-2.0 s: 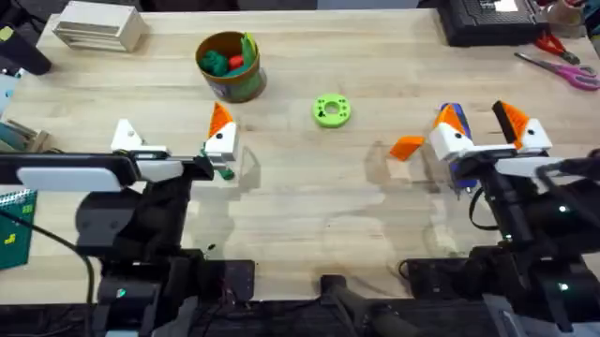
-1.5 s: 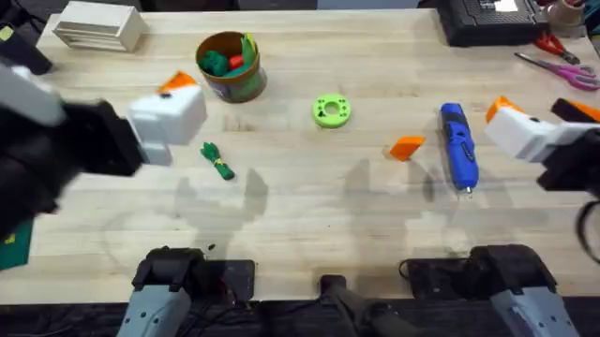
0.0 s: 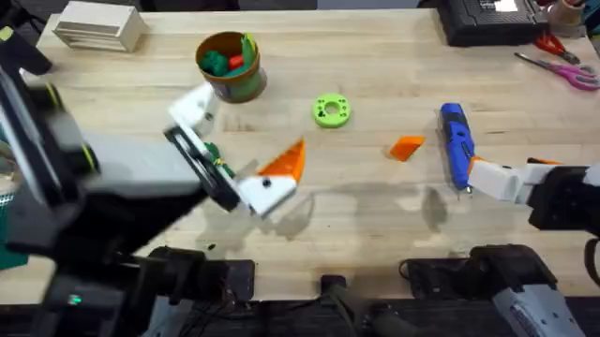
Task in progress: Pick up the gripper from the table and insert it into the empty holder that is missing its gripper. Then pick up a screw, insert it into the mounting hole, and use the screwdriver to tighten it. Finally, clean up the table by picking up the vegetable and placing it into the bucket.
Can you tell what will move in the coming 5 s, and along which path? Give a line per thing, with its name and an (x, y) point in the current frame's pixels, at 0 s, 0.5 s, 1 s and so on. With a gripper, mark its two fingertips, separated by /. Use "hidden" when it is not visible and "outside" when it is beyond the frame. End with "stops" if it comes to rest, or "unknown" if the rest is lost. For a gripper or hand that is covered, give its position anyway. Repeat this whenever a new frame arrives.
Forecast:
orange gripper finger piece: (407, 147) (407, 147) (407, 147) (407, 147) (407, 147) (407, 147) (406, 147) (404, 141) (402, 114) (399, 86) (346, 108)
left gripper: (209, 82)/(304, 138) (233, 114)/(313, 165) (247, 127)/(318, 173) stops
right gripper: (472, 157)/(529, 159) (472, 157)/(529, 159) (472, 157)/(529, 159) (477, 139)/(532, 141) (441, 117)/(487, 117) (399, 147)/(425, 130) (396, 153)/(412, 137) (402, 146)/(411, 136) (403, 116)/(410, 108) (405, 85)/(410, 80) (352, 105)/(357, 106)

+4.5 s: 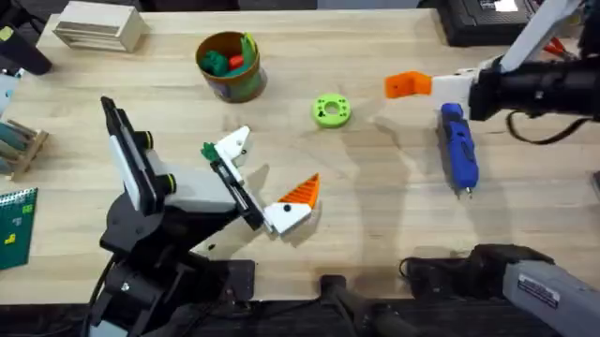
orange gripper finger piece: (399, 86) (346, 108) (293, 131) (268, 139) (261, 139) (255, 138) (248, 136) (248, 136) (257, 141) stops
left gripper: (247, 127)/(318, 173) (247, 127)/(318, 173) (247, 127)/(318, 173) (246, 127)/(317, 171) (244, 126)/(315, 168) (240, 125)/(312, 163) (232, 124)/(306, 156) (234, 125)/(307, 156) (245, 129)/(316, 169) stops
right gripper: (405, 85)/(410, 80) (352, 105)/(357, 106) (299, 126)/(304, 132) (273, 133)/(279, 142) (265, 131)/(272, 142) (257, 128)/(265, 141) (247, 123)/(257, 138) (247, 125)/(257, 139) (257, 130)/(265, 142) (255, 132)/(263, 145) (252, 127)/(263, 142)

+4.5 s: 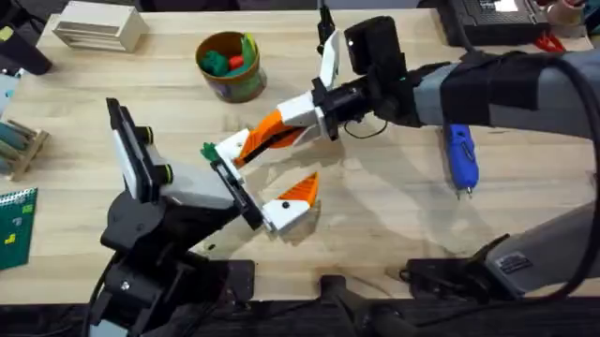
left gripper: (247, 129)/(317, 171) (245, 128)/(315, 169) (242, 127)/(313, 166) (270, 133)/(318, 175) (290, 138)/(324, 183) stops
right gripper: (255, 132)/(263, 145) (252, 127)/(263, 142) (249, 121)/(262, 139) (250, 118)/(265, 134) (265, 99)/(282, 115) (291, 68)/(310, 82) (306, 72)/(324, 82) (311, 99)/(326, 106) (314, 115)/(326, 119) (317, 114)/(324, 117) (317, 111)/(322, 114)

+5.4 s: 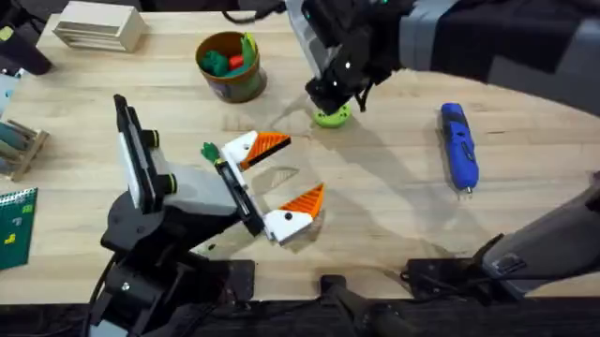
small black screw: hidden hidden (268, 99) (254, 123) (248, 142) (247, 147) (247, 147) hidden hidden hidden (247, 147)
right gripper: (315, 103)/(320, 106) (294, 87)/(299, 90) (265, 95)/(270, 97) (251, 119)/(256, 122) (245, 138)/(250, 141) (244, 143)/(249, 146) (244, 144)/(250, 147) (242, 148)/(245, 143) (239, 153)/(239, 138) (244, 158)/(244, 133) (282, 162)/(291, 127)

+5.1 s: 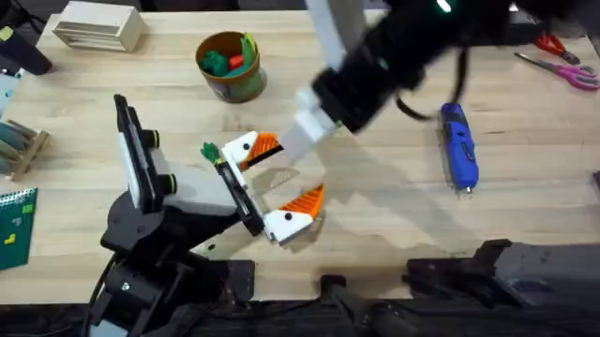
orange gripper finger piece: (265, 147) (271, 154) (282, 167) stops
small black screw: (247, 147) (250, 154) (260, 168) stops
blue electric screwdriver: (459, 147) hidden (459, 147) (459, 147) (459, 147) (459, 147) (459, 147) (461, 145) (469, 133) (477, 121) (507, 81)
left gripper: (291, 139)/(324, 183) (296, 148)/(317, 174) (306, 160)/(307, 162) stops
right gripper: (290, 163)/(300, 125) (338, 172)/(377, 142) (337, 168)/(376, 139) (370, 147)/(409, 126) (404, 125)/(443, 113) (431, 111)/(470, 106) (434, 125)/(473, 122) (433, 126)/(471, 123) (446, 112)/(474, 109) (459, 98)/(477, 94) (497, 52)/(510, 46)

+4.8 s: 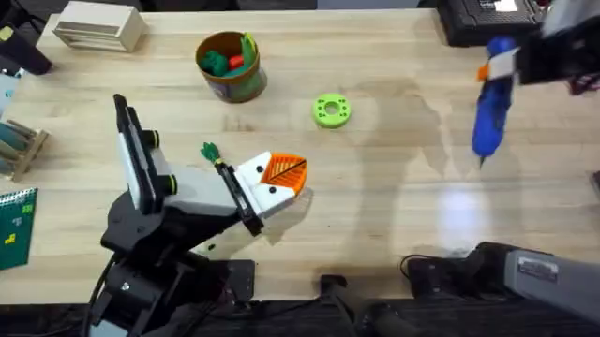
blue electric screwdriver: (493, 97) (500, 59) (393, 34) (321, 32) (277, 40) (259, 55) (241, 69) (234, 74) (236, 72) (236, 72) (232, 78)
right gripper: (479, 75)/(493, 69) (494, 25)/(507, 19) (389, 2)/(402, 0) (306, 1)/(317, 0) (258, 0)/(269, 0) (234, 25)/(248, 11) (210, 50)/(228, 22) (202, 60)/(221, 25) (203, 60)/(224, 22) (203, 60)/(224, 22) (200, 66)/(219, 29)

